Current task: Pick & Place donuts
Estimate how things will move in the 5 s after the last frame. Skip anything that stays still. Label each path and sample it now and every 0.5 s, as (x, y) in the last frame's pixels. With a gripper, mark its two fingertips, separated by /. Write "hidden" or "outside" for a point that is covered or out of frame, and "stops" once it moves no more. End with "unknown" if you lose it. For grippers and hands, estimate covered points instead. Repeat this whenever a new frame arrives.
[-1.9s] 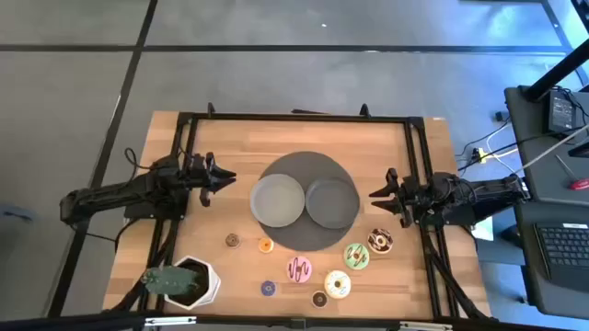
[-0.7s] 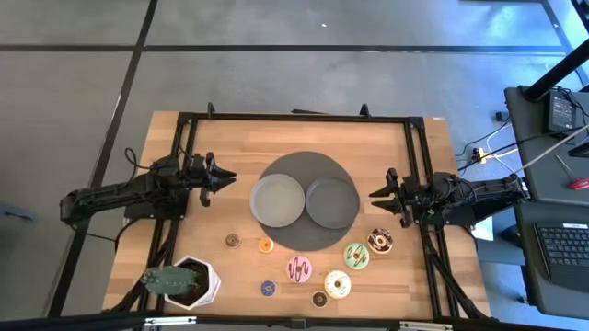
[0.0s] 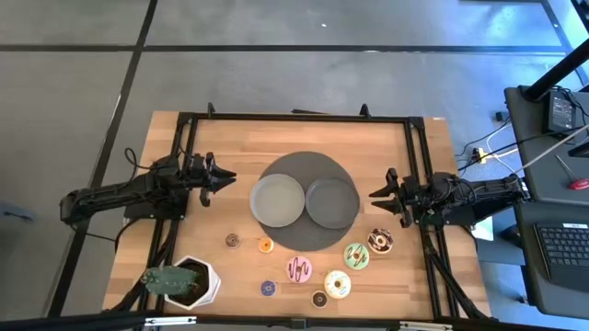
robot's right gripper: (371, 203)/(369, 196) (371, 203)/(369, 196) (371, 203)/(369, 196) (371, 203)/(369, 196) (371, 203)/(369, 196) (371, 201)/(369, 194) (370, 194)/(370, 186) (372, 185)/(372, 178) (372, 191)/(372, 177) (371, 199)/(370, 186) (368, 223)/(367, 213)

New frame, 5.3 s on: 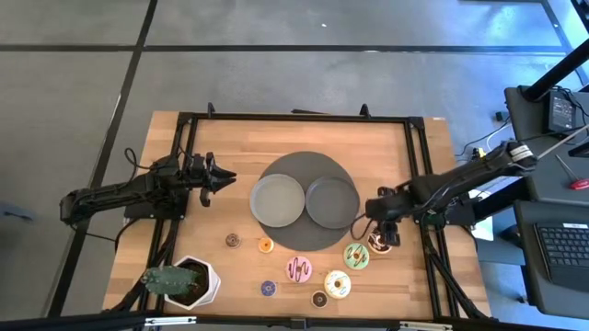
chocolate striped donut: (380, 241) (380, 241) (381, 241) (368, 230) (346, 211) (342, 200) (338, 188) stops
robot's right gripper: (376, 231)/(376, 222) (381, 237)/(381, 229) (381, 236)/(381, 231) (376, 227)/(376, 225) (343, 195)/(343, 194) (338, 184)/(339, 183) (339, 184)/(339, 180) (337, 182)/(338, 174) (336, 219)/(335, 210) (357, 253)/(355, 244) (355, 253)/(354, 247)

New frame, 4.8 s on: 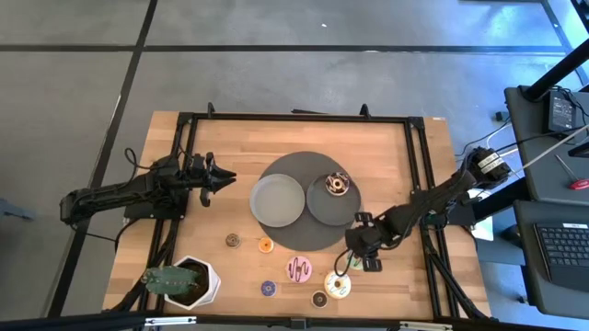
green iced donut: (356, 256) (356, 256) (357, 256) (343, 237) (329, 219) (318, 204) stops
white sprinkled donut: (338, 284) (338, 284) (338, 284) (338, 284) (338, 284) (338, 284) (338, 284) (338, 284) (337, 284) (339, 255) (343, 221)
robot's right gripper: (357, 253)/(356, 245) (354, 253)/(353, 249) (352, 248)/(352, 248) (327, 201)/(327, 201) (321, 198)/(321, 198) (321, 201)/(321, 195) (338, 233)/(337, 225) (334, 275)/(331, 266) (336, 282)/(333, 274) (342, 266)/(342, 265) (344, 206)/(344, 205)

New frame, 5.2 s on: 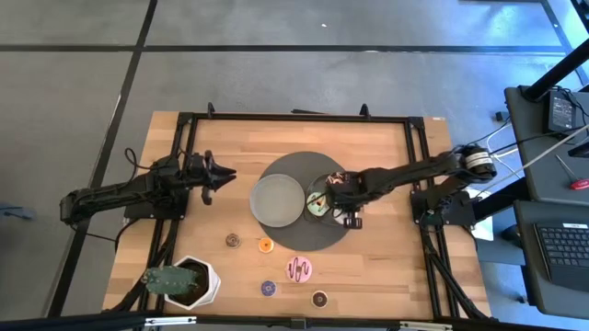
robot's left gripper: (236, 172)/(236, 176) (235, 168)/(236, 172) (235, 168)/(236, 172) (235, 168)/(236, 172) (235, 168)/(236, 172) (235, 168)/(236, 172) (235, 168)/(236, 172) (235, 167)/(236, 170) (235, 183)/(233, 188) (258, 218)/(256, 223) (270, 234)/(269, 239)
robot's right gripper: (344, 205)/(344, 205) (345, 204)/(345, 202) (349, 204)/(349, 202) (345, 205)/(345, 201) (349, 206)/(350, 199) (350, 210)/(351, 203) (354, 210)/(355, 200) (355, 229)/(355, 217) (353, 226)/(353, 214) (351, 221)/(351, 209) (352, 221)/(351, 209)

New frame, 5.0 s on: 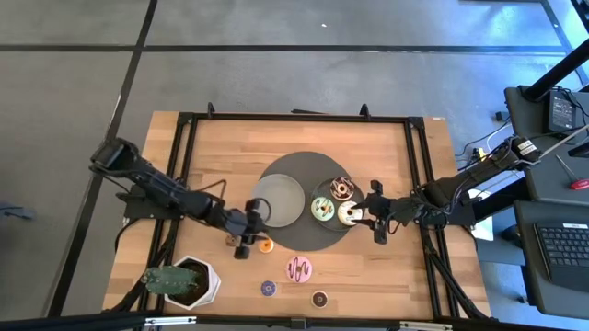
small orange donut: (266, 245) (266, 245) (264, 245) (270, 243) (277, 206) (278, 194) (278, 192) stops
robot's left gripper: (270, 234)/(269, 239) (268, 239)/(267, 244) (268, 239)/(267, 243) (269, 241)/(269, 241) (278, 198)/(278, 198) (275, 191)/(275, 191) (275, 190)/(275, 191) (276, 193)/(276, 194) (251, 230)/(251, 232) (239, 236)/(239, 239) (239, 234)/(239, 241)

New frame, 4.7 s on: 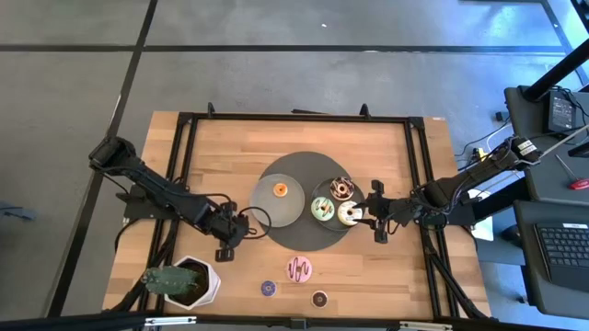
robot's left gripper: (239, 236)/(239, 240) (239, 234)/(240, 242) (235, 234)/(235, 240) (235, 235)/(235, 238) (260, 215)/(260, 215) (266, 193)/(266, 193) (267, 194)/(267, 195) (266, 194)/(268, 196) (269, 183)/(273, 188) (293, 229)/(292, 237) (289, 236)/(288, 244)
robot's right gripper: (353, 220)/(353, 208) (353, 220)/(353, 208) (353, 220)/(353, 208) (353, 220)/(353, 208) (353, 219)/(353, 208) (353, 219)/(353, 208) (353, 219)/(353, 208) (353, 219)/(353, 208) (353, 219)/(353, 208) (351, 220)/(351, 208) (323, 249)/(320, 237)

